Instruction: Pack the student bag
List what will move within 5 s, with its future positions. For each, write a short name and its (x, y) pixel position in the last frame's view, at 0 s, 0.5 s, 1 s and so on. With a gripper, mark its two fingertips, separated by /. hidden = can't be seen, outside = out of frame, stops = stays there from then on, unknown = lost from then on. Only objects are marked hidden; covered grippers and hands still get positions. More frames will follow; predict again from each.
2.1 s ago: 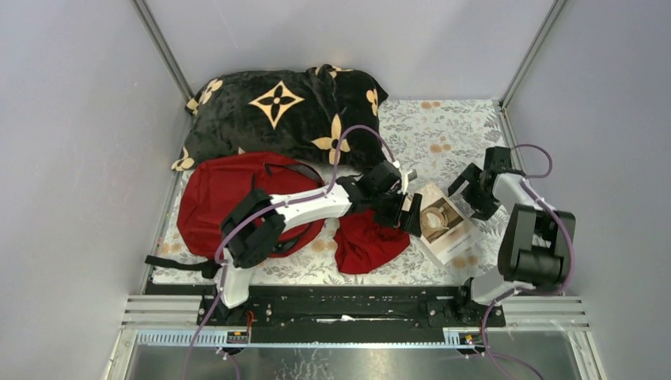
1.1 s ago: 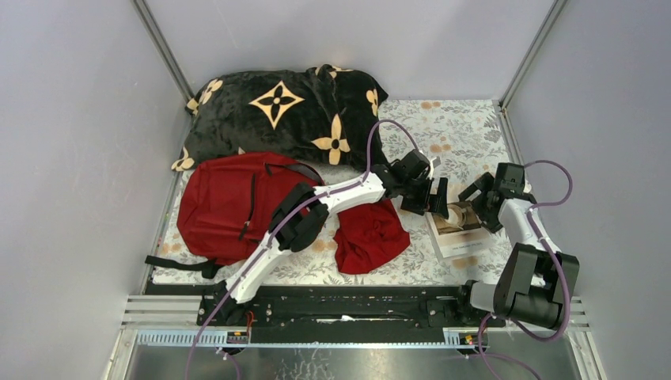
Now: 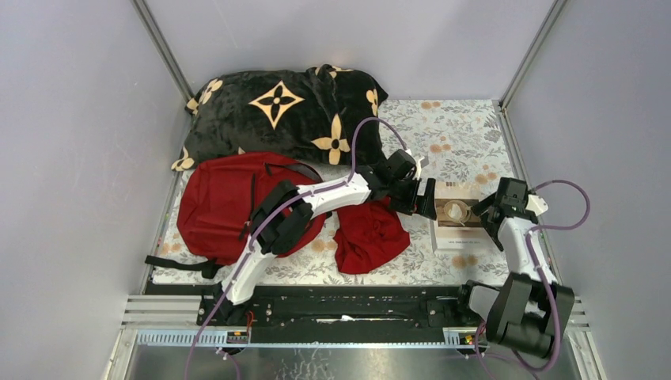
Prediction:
book with coffee cup cover: (457, 215) (434, 208) (431, 206) (429, 204) (430, 199) (433, 194) (433, 191) (435, 191) (437, 157) (427, 132) (428, 133)
left gripper: (434, 219)/(415, 214) (419, 211)/(402, 208) (419, 212)/(400, 209) (419, 213)/(399, 211) (420, 212)/(398, 214) (416, 204)/(396, 212) (418, 197)/(396, 207) (418, 195)/(398, 204) (418, 170)/(398, 177) (408, 148)/(391, 165) (409, 148)/(391, 164)
right gripper: (473, 209)/(489, 232) (444, 208)/(459, 235) (445, 217)/(455, 232) (447, 221)/(452, 228) (453, 210)/(457, 216) (455, 203)/(459, 210) (456, 199)/(460, 206) (455, 202)/(459, 214) (451, 183)/(457, 206) (452, 158)/(447, 182) (437, 152)/(441, 180)

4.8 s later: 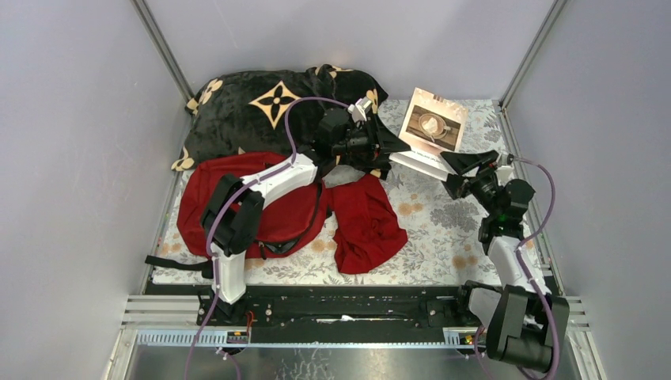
book with coffee cup cover: (430, 133) (425, 131) (409, 132) (376, 159) (353, 177) (346, 173) (342, 158) (340, 152) (340, 148) (370, 142) (418, 142)
left gripper: (410, 148)/(391, 164) (409, 147)/(390, 163) (385, 137)/(378, 150) (341, 142)/(335, 150) (329, 160)/(320, 164) (327, 165)/(316, 168) (321, 152)/(310, 158) (320, 149)/(309, 156) (320, 145)/(307, 154) (302, 149)/(290, 157) (319, 187)/(309, 194)
right gripper: (440, 153)/(442, 182) (431, 148)/(437, 177) (419, 148)/(433, 172) (395, 172)/(409, 183) (377, 186)/(390, 189) (376, 184)/(384, 188) (384, 172)/(382, 184) (371, 164)/(378, 183) (362, 157)/(376, 180) (386, 151)/(403, 176) (426, 149)/(441, 171)

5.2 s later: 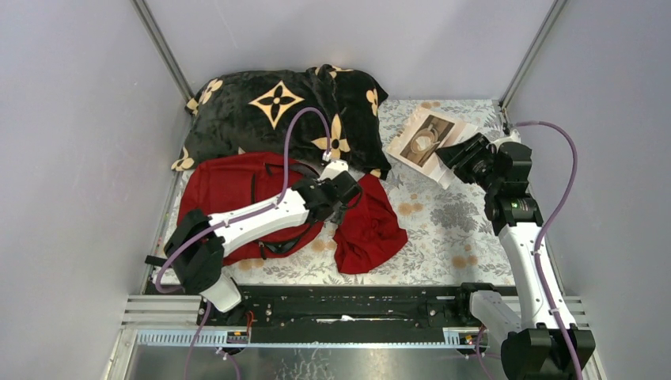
book with coffee cup cover: (432, 145) (428, 151) (383, 159) (316, 180) (274, 194) (259, 205) (257, 207) (252, 210) hidden hidden hidden
left gripper: (350, 213)/(340, 220) (347, 209)/(337, 217) (303, 189)/(294, 195) (257, 184)/(247, 190) (260, 183)/(251, 189) (262, 183)/(253, 188) (263, 182)/(253, 188) (269, 181)/(259, 188) (284, 180)/(275, 186) (340, 204)/(330, 211) (322, 196)/(312, 203)
right gripper: (436, 151)/(449, 169) (434, 156)/(448, 174) (395, 164)/(411, 177) (330, 181)/(344, 189) (286, 190)/(297, 196) (279, 195)/(287, 206) (279, 205)/(291, 211) (284, 201)/(295, 212) (340, 198)/(356, 205) (375, 196)/(392, 205) (362, 200)/(376, 208)

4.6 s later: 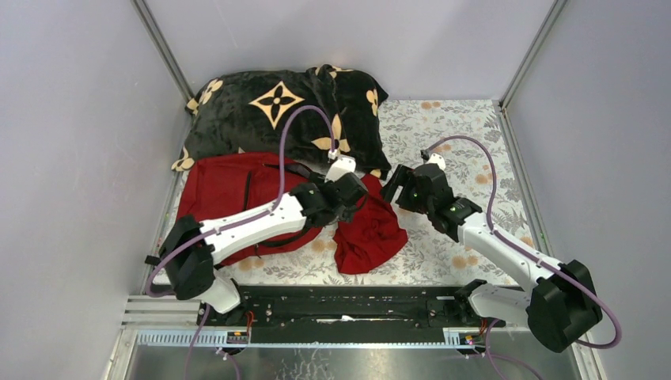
red backpack: (251, 207) (242, 208) (229, 206) (218, 209) (208, 212) (204, 213) (202, 213) (202, 213) (206, 214) (214, 214) (219, 214)
red cloth: (367, 225) (365, 226) (364, 230) (372, 232) (381, 235) stops
left gripper: (356, 212)/(346, 219) (310, 191)/(300, 198) (254, 172)/(244, 179) (245, 178)/(235, 184) (237, 183)/(227, 189) (232, 185)/(223, 190) (231, 185)/(222, 190) (232, 185)/(222, 190) (242, 184)/(233, 190) (272, 178)/(263, 184) (264, 173)/(254, 179)
right gripper: (383, 195)/(399, 205) (355, 202)/(368, 209) (316, 210)/(327, 215) (338, 204)/(348, 211) (361, 199)/(370, 207) (322, 197)/(334, 198) (288, 197)/(302, 193) (282, 189)/(294, 188) (298, 193)/(307, 196) (331, 206)/(340, 209) (340, 210)/(349, 213)

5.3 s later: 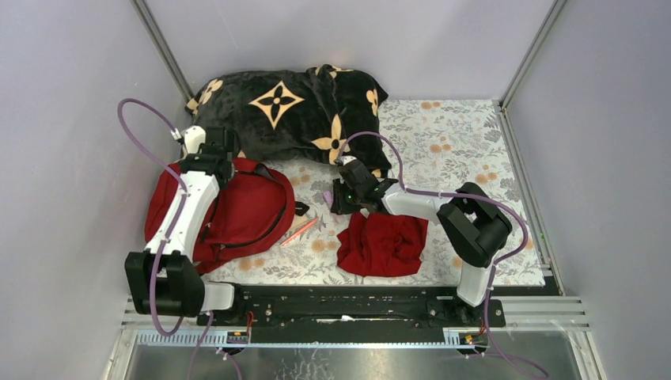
red backpack: (219, 213) (219, 213) (219, 213) (219, 213) (212, 213) stops
small tan wallet: hidden hidden hidden hidden (290, 213) (289, 214) (292, 213) (320, 202) (331, 196) stops
pink highlighter: (331, 203) (327, 202) (326, 200) hidden (369, 190) stops
left gripper: (233, 172)/(223, 177) (251, 180)/(241, 186) (280, 182)/(269, 188) (288, 194)/(278, 198) (271, 185)/(261, 191) (252, 177)/(243, 183) (245, 175)/(235, 182) (247, 177)/(237, 183) stops
right gripper: (332, 210)/(342, 213) (327, 206)/(338, 209) (328, 203)/(339, 207) (346, 200)/(360, 202) (351, 197)/(366, 198) (322, 204)/(338, 203) (296, 213)/(308, 211) (324, 207)/(335, 208) (324, 217)/(338, 214) (307, 220)/(323, 227) (302, 223)/(317, 238)

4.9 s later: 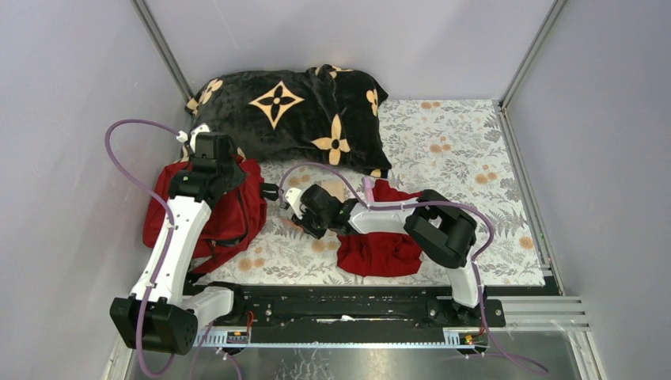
red backpack: (206, 213) (211, 214) (225, 214) (251, 215) (259, 216) stops
orange pen: (303, 231) (319, 221) (333, 205) (352, 181) (325, 175) (291, 193) (285, 197) (280, 206) (265, 206) hidden hidden
left gripper: (245, 177)/(236, 184) (265, 181)/(255, 188) (287, 186)/(276, 193) (323, 201)/(310, 208) (266, 182)/(255, 188) (265, 194)/(251, 200) (263, 196)/(250, 202) (257, 188)/(245, 194) stops
right gripper: (296, 223)/(312, 236) (317, 223)/(330, 239) (337, 216)/(347, 228) (353, 190)/(360, 203) (327, 185)/(340, 196) (293, 198)/(304, 202) (287, 201)/(299, 204) (283, 209)/(294, 210) (266, 205)/(279, 207) (258, 194)/(268, 199) (253, 191)/(263, 198)

